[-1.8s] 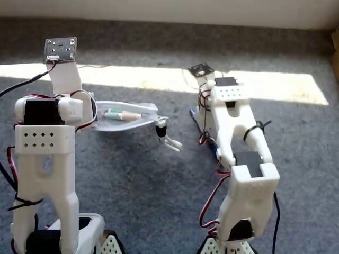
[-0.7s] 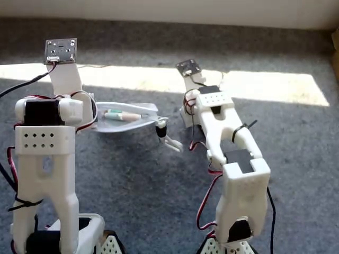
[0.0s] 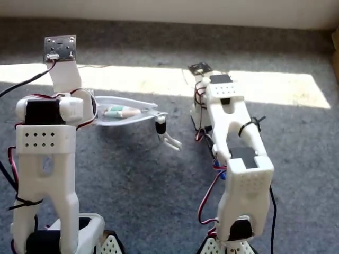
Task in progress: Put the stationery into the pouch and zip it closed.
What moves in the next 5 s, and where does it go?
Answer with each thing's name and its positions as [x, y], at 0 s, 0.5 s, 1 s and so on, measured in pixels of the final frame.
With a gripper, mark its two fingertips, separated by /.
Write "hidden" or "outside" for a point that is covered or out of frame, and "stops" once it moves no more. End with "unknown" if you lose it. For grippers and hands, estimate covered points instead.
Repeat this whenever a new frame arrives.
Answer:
translucent zipper pouch: [117, 112] [117, 108] [117, 108] [117, 108] [117, 108] [121, 108] [123, 108] stops
blue pen: [210, 144] [217, 140] [224, 146] [215, 149] [205, 150] [193, 139] [174, 122] [150, 103] [135, 92] [134, 98] [131, 106]
left gripper: [86, 110]/[89, 113] [87, 107]/[90, 110] [87, 107]/[90, 110] [87, 106]/[90, 109] [88, 106]/[91, 109] [92, 106]/[94, 109] stops
right gripper: [195, 123]/[202, 121] [204, 117]/[212, 115] [210, 118]/[218, 115] [201, 120]/[210, 117] [192, 120]/[203, 117] [184, 111]/[196, 108] [168, 99]/[181, 96] [147, 85]/[160, 81] [133, 78]/[146, 74] [132, 86]/[144, 82] [132, 97]/[142, 93]

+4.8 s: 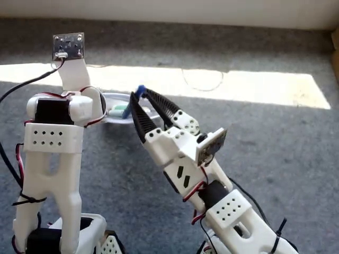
blue pen: [133, 103] [127, 111] [127, 112] [127, 113] [128, 112] [128, 113] stops
right gripper: [132, 92]/[144, 89] [131, 104]/[140, 99] [142, 99]/[158, 92] [158, 94]/[181, 86] [172, 111]/[195, 104] [172, 129]/[193, 121] [168, 120]/[188, 111] [164, 117]/[180, 109] [164, 116]/[179, 108] [164, 116]/[178, 110] [164, 124]/[177, 118]

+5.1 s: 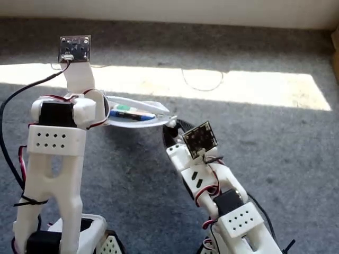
translucent zipper pouch: [127, 112] [133, 107] [161, 101] [187, 123] [193, 126] [195, 123] [197, 121] [198, 120] [198, 120] [199, 119] [198, 115]
blue pen: [129, 115] [135, 112] hidden hidden [191, 117] [192, 116] [194, 115] [195, 114] [195, 114] [195, 114] [197, 112]
green and white glue stick: [124, 108] [132, 102] [160, 86] hidden [190, 105] [191, 104] [193, 103] [193, 103] [193, 103] [193, 102] [193, 100]
pastel pink and blue pen: [131, 112] [136, 109] hidden hidden [184, 114] [186, 113] [188, 113] [189, 112] [189, 112] [189, 112] [190, 109]
left gripper: [97, 109]/[100, 112] [105, 99]/[108, 102] [152, 102]/[155, 106] [175, 114]/[178, 118] [164, 116]/[167, 125] [161, 122]/[167, 135] [158, 128]/[166, 145] [166, 131]/[173, 149] [174, 134]/[180, 151] [176, 131]/[182, 149] [178, 131]/[181, 142]
right gripper: [164, 125]/[177, 120] [163, 154]/[175, 146] [164, 159]/[176, 151] [166, 162]/[178, 153] [177, 154]/[191, 147] [182, 150]/[195, 143] [187, 145]/[200, 140] [189, 143]/[202, 138] stops

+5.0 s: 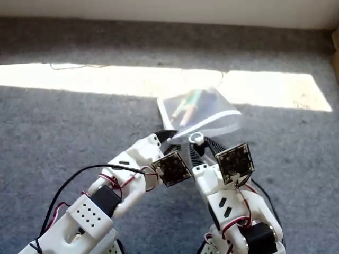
translucent zipper pouch: [198, 115] [198, 114] [185, 121] [176, 122] [174, 121] [150, 109] [126, 98] [88, 105] [106, 126] [121, 137] [129, 144]
blue pen: [197, 112] [199, 110] [184, 117] hidden hidden hidden hidden hidden [112, 124] [119, 127] [125, 130]
green and white glue stick: [193, 100] [191, 103] [176, 110] hidden hidden hidden hidden hidden [97, 132] [105, 138] [113, 145]
pastel pink and blue pen: [190, 109] [192, 109] [179, 116] [169, 117] [167, 116] hidden hidden hidden [110, 125] [119, 129] [129, 133]
cream pen: [182, 105] [182, 107] [169, 115] [159, 119] [158, 117] hidden hidden hidden [97, 140] [107, 147] [117, 154]
left gripper: [178, 131]/[181, 142] [183, 131]/[185, 139] [173, 138]/[174, 144] [158, 139]/[160, 144] [151, 134]/[155, 140] [125, 126]/[130, 132] [99, 117]/[106, 123] [85, 111]/[91, 115] [128, 125]/[137, 133] [139, 129]/[148, 135] [131, 126]/[138, 130]
right gripper: [190, 143]/[204, 137] [203, 132]/[216, 126] [214, 118]/[228, 114] [223, 114]/[238, 110] [233, 111]/[247, 109] [235, 116]/[264, 115] [238, 122]/[281, 122] [239, 124]/[284, 124] [244, 126]/[290, 127] [246, 126]/[292, 128] [245, 126]/[284, 127]

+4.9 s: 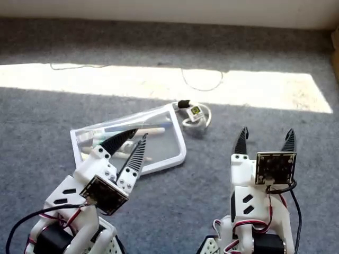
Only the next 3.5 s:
left gripper: [138, 129]/[147, 133] [100, 115]/[101, 117] [84, 123]/[86, 125] [73, 132]/[75, 133] [77, 144]/[79, 144] [80, 155]/[83, 155] [86, 160]/[89, 161] [88, 165]/[91, 166]
right gripper: [246, 126]/[292, 128] [244, 125]/[255, 124] [239, 137]/[246, 136] [233, 148]/[238, 148] [228, 158]/[232, 158] [222, 167]/[226, 167] [219, 174]/[224, 174] [218, 176]/[223, 176]

